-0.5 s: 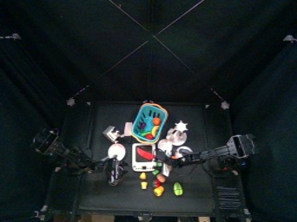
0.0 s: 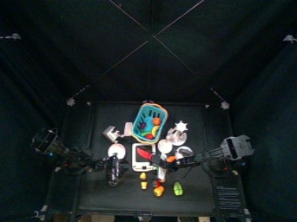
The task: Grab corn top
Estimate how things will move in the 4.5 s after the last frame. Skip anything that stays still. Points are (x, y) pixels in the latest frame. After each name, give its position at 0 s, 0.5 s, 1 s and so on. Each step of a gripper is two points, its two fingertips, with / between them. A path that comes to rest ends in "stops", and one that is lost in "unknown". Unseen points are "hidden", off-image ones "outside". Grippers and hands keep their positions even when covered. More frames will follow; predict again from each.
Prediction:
yellow toy corn top: (143, 176) (143, 176) (143, 176) (142, 176) (141, 177) (138, 175) (137, 175) stops
robot's left gripper: (131, 160)/(131, 170) (125, 151)/(125, 160) (123, 154)/(122, 163) stops
robot's right gripper: (149, 175)/(150, 166) (144, 180)/(145, 171) (142, 182)/(144, 173) (142, 182)/(144, 174) (141, 182)/(143, 174) (141, 181)/(143, 175) (138, 183)/(141, 174) (137, 182)/(139, 172) stops

